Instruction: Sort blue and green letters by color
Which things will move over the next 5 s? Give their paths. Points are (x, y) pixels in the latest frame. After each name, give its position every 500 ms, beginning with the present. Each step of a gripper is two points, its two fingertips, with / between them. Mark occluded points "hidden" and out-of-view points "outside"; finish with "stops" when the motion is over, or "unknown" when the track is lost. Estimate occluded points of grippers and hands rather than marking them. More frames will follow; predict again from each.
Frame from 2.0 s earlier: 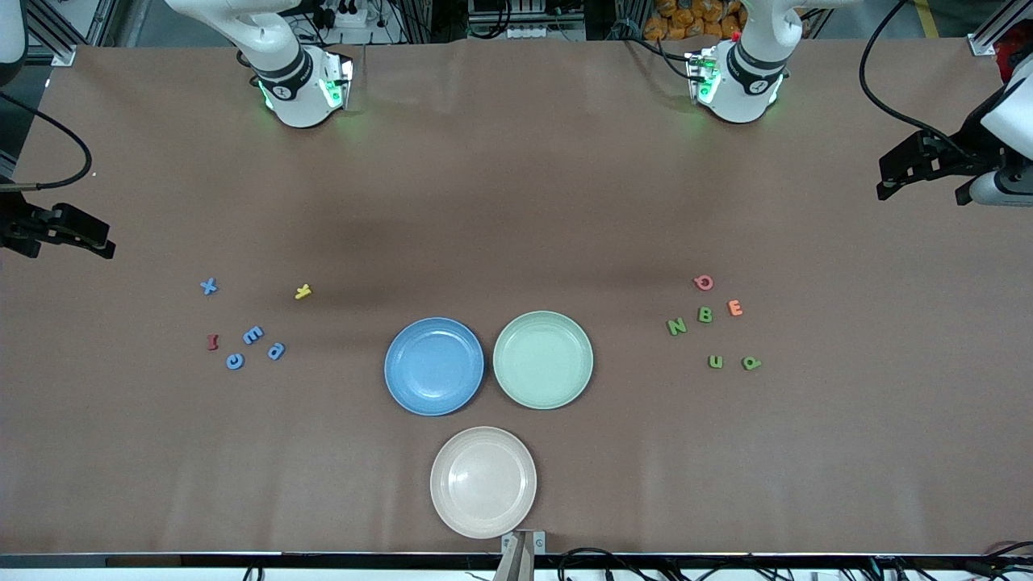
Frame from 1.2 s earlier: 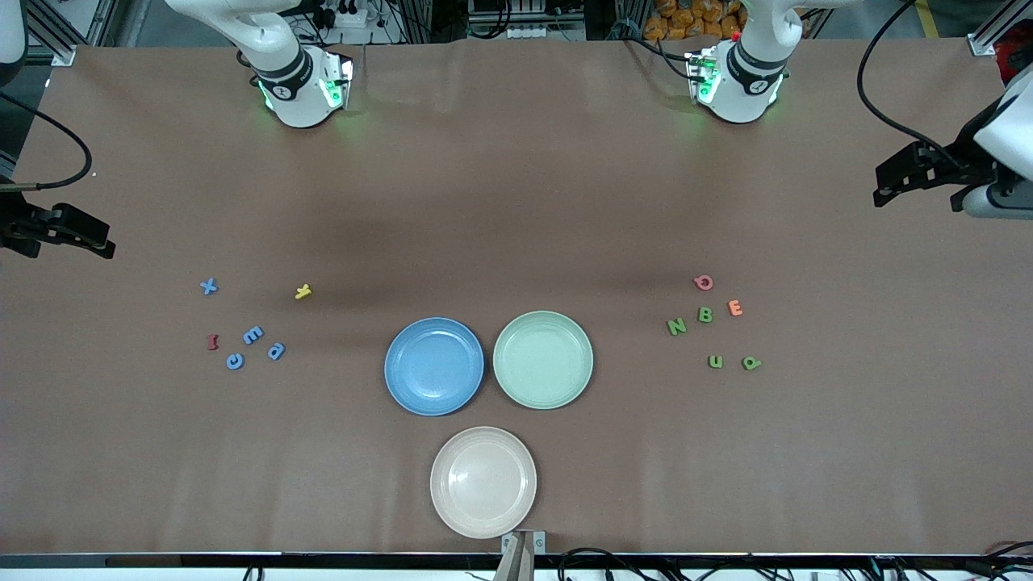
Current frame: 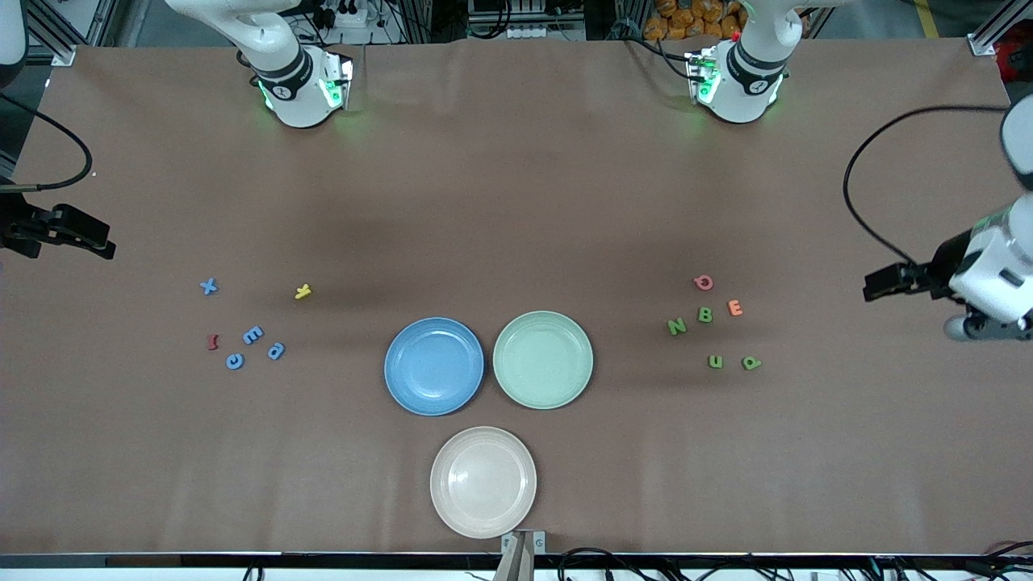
robot's left gripper: (869, 295)/(930, 292) (833, 340)/(886, 332) (795, 362)/(845, 354) (765, 359)/(814, 354) (762, 361)/(810, 360) (754, 368)/(801, 367) (774, 371)/(820, 372) (776, 369)/(823, 380) (754, 365)/(792, 397) (753, 363)/(782, 402) (746, 348)/(772, 385)

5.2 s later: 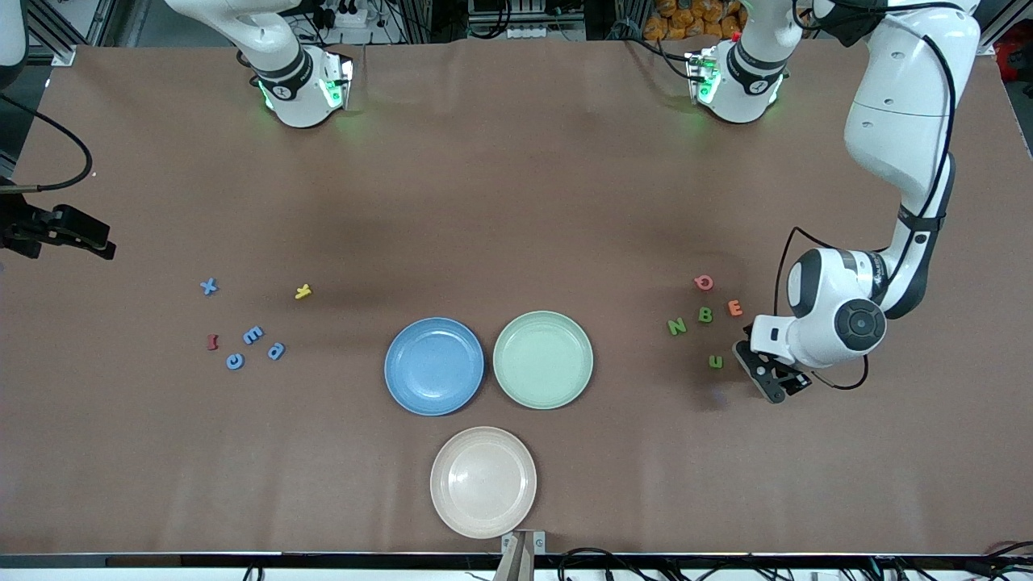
robot's left gripper: (749, 345)/(775, 381) (744, 345)/(769, 381) (744, 346)/(769, 381) (752, 361)/(763, 376) (755, 364)/(763, 375) (758, 380)/(768, 390) (721, 382)/(732, 390) (663, 377)/(675, 382) (608, 365)/(621, 369) (564, 357)/(577, 360) (555, 353)/(567, 355)

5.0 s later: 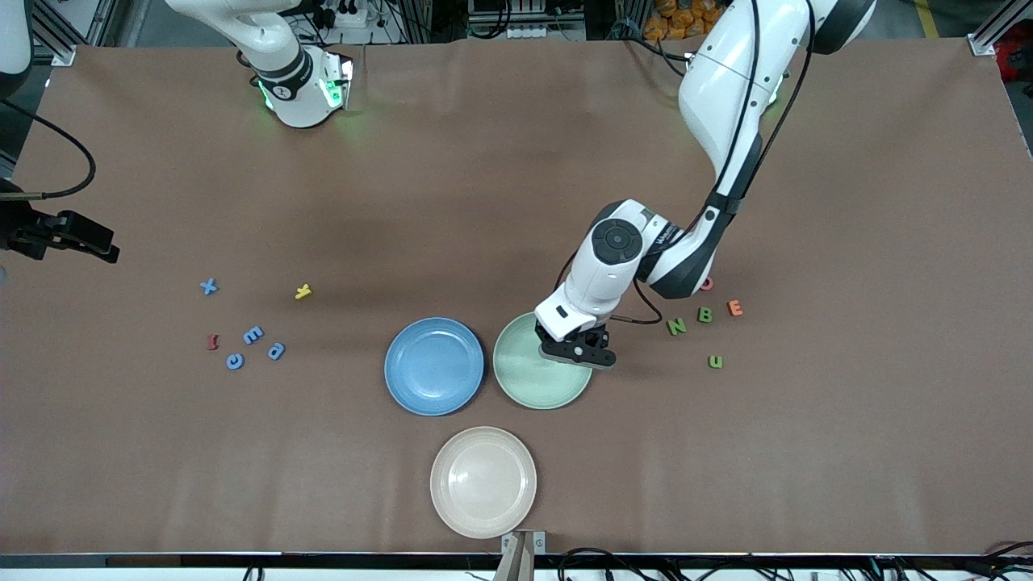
robot's left gripper: (554, 353)/(567, 355) (548, 349)/(562, 350) (535, 346)/(576, 351) (566, 373)/(611, 374) (625, 397)/(671, 391) (664, 389)/(709, 381) (696, 383)/(741, 377) (697, 359)/(740, 354) (702, 367)/(745, 365) (701, 364)/(744, 366) (695, 361)/(737, 364)

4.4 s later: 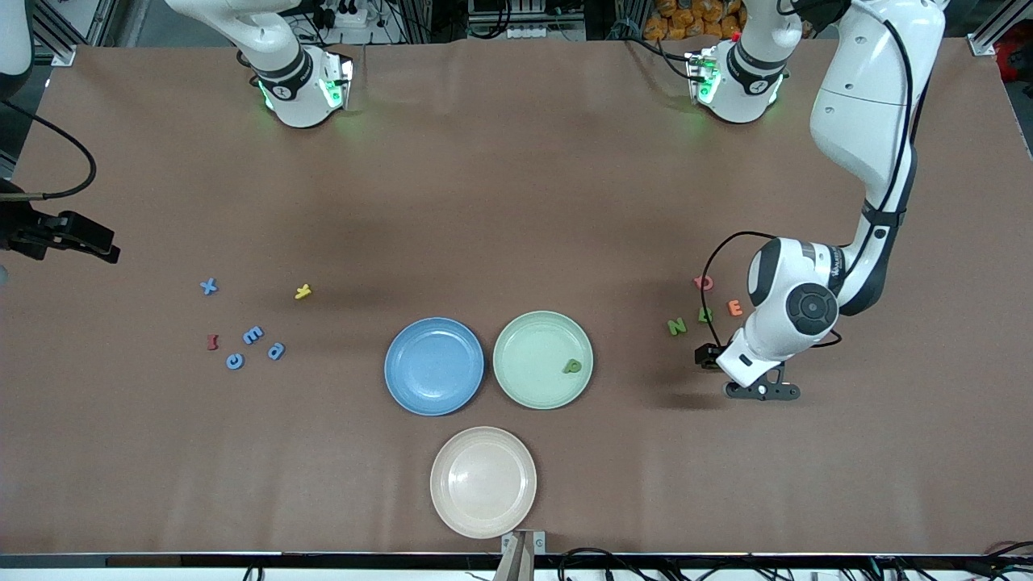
robot's left gripper: (705, 365)/(749, 366) (694, 362)/(737, 364) (692, 359)/(734, 362) (693, 360)/(735, 363) (694, 362)/(736, 365) (699, 364)/(730, 366) (703, 365)/(715, 365) (699, 373)/(711, 372) (696, 378)/(708, 377) (697, 382)/(709, 380) (689, 386)/(701, 383)

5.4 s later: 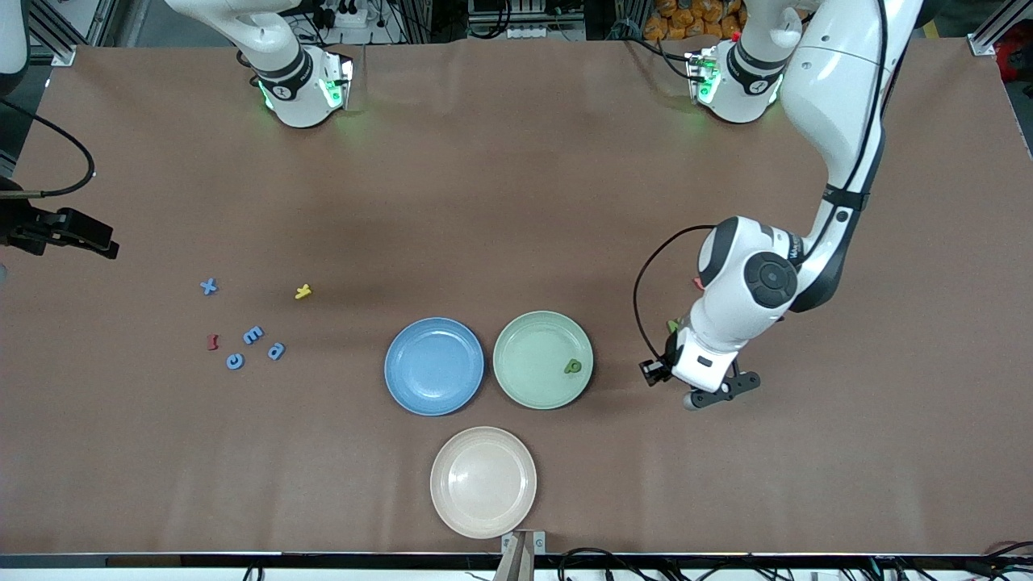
robot's left gripper: (651, 382)/(662, 378) (595, 363)/(606, 358) (568, 355)/(579, 351) (565, 356)/(579, 351) (576, 371)/(614, 355) (618, 373)/(658, 359) (645, 361)/(687, 351) (647, 352)/(689, 344) (650, 345)/(692, 336) stops
robot's right gripper: (47, 249)/(114, 252) (50, 249)/(116, 252) (50, 249)/(116, 252) (55, 258)/(121, 261) (114, 294)/(171, 296) (148, 310)/(200, 301) (164, 312)/(212, 297) (176, 308)/(221, 292) (191, 299)/(231, 279) (172, 299)/(209, 275) (186, 300)/(222, 277)

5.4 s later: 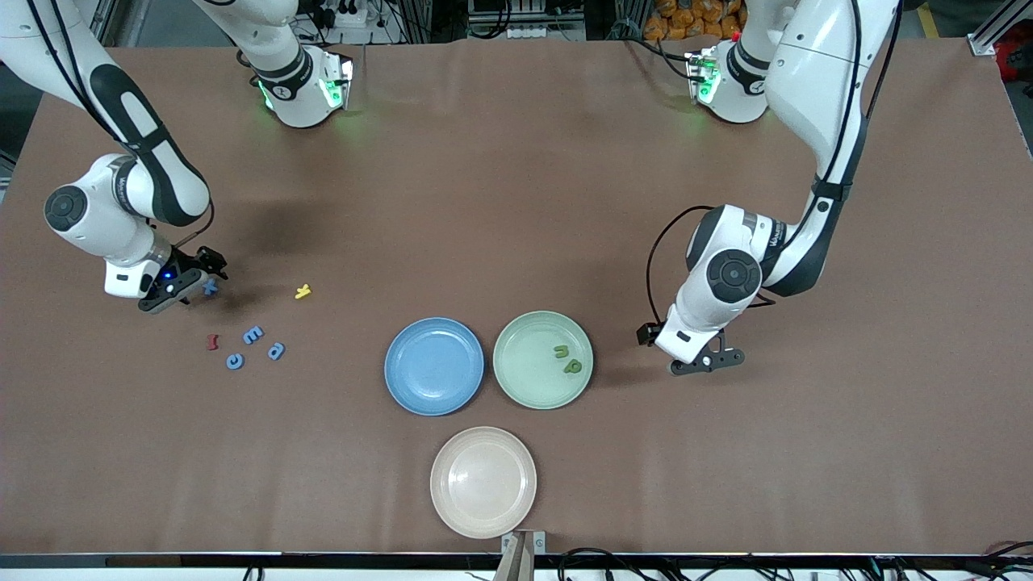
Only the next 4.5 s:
blue letter X: (208, 287) (208, 287) (208, 287) (207, 290) (211, 296) (216, 303) (258, 321) (300, 339) hidden hidden
robot's left gripper: (650, 342)/(692, 334) (651, 338)/(694, 332) (661, 333)/(703, 329) (663, 333)/(706, 330) (670, 331)/(712, 328) (680, 326)/(723, 326) (694, 316)/(737, 319) (691, 310)/(733, 314) stops
robot's right gripper: (187, 300)/(223, 277) (184, 298)/(219, 275) (193, 296)/(218, 280) (198, 294)/(212, 285) (204, 297)/(217, 290) (205, 303)/(218, 296) (222, 321)/(237, 316) (294, 336)/(309, 334) (365, 355)/(379, 356) (403, 368)/(417, 369)

